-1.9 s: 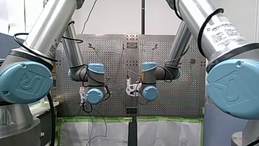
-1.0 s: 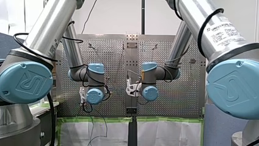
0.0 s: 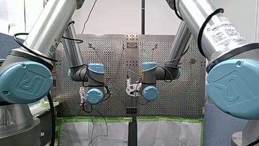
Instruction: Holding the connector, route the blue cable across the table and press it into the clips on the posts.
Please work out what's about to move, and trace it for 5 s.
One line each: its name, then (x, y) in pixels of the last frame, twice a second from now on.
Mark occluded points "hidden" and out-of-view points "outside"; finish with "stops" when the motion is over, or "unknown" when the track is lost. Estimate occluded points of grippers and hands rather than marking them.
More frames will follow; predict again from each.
robot's right gripper: (138, 87) (138, 87) (138, 87) (138, 87) (138, 87) (138, 87) (138, 87) (139, 87) (139, 94) (141, 100) (138, 93)

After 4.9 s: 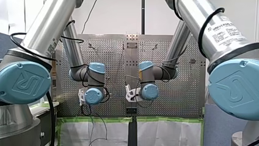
blue cable with connector: (101, 117) (101, 110) (98, 104) (97, 101) (96, 98) (94, 94) (93, 92) (91, 89) (88, 88) (87, 87) (86, 88)
robot's left gripper: (105, 91) (102, 81) (97, 70) (96, 62) (95, 55) (93, 49) (90, 49) (87, 46) (84, 44) stops
robot's right gripper: (139, 96) (133, 80) (127, 70) (122, 68) (118, 60) (114, 54) (113, 52) (111, 49) (109, 49) (108, 45) (108, 47)

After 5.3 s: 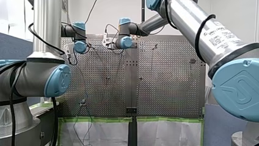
robot's left gripper: (83, 46) (81, 48) (82, 47) (82, 51) (80, 53) (84, 49) (90, 42) (96, 42) (97, 45) (100, 47) (98, 48)
robot's right gripper: (109, 47) (112, 47) (112, 47) (112, 47) (112, 46) (112, 47) (113, 47) stops

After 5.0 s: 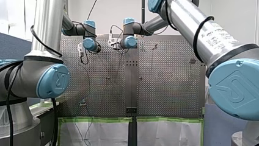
blue cable with connector: (89, 91) (89, 92) (88, 93) (87, 94) (88, 96) (88, 96) (89, 93) (89, 89) (90, 86) (90, 84) (90, 82)
robot's left gripper: (98, 48) (98, 50) (95, 51) (98, 57) (97, 71) (98, 76) (98, 75) (100, 79) (100, 78) stops
robot's right gripper: (115, 47) (114, 48) (115, 54) (117, 62) (119, 70) (119, 80) (121, 81) (122, 79) (125, 79) (126, 80) (128, 79)

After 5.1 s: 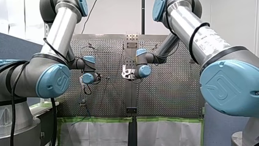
robot's left gripper: (100, 76) (97, 78) (96, 81) (98, 81) (104, 71) (111, 71) (115, 74) (115, 75) (117, 80) (116, 81) (115, 78)
robot's right gripper: (128, 78) (129, 77) (130, 77) (130, 77) (130, 77) (131, 77) (131, 77) (132, 77) (132, 77) (132, 77) (133, 75)

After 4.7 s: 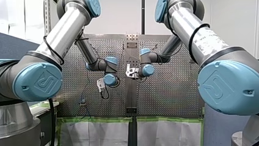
blue cable with connector: (93, 80) (93, 80) (93, 79) (93, 77) (93, 75) (94, 73) (94, 71) (95, 69) stops
robot's left gripper: (116, 81) (114, 75) (115, 67) (116, 58) (117, 47) (117, 40) (118, 46) (118, 47) (116, 48) (116, 49) (115, 52)
robot's right gripper: (132, 77) (133, 71) (135, 63) (137, 57) (135, 46) (138, 45) (138, 45) (141, 44) (143, 47) (143, 50) (144, 49)

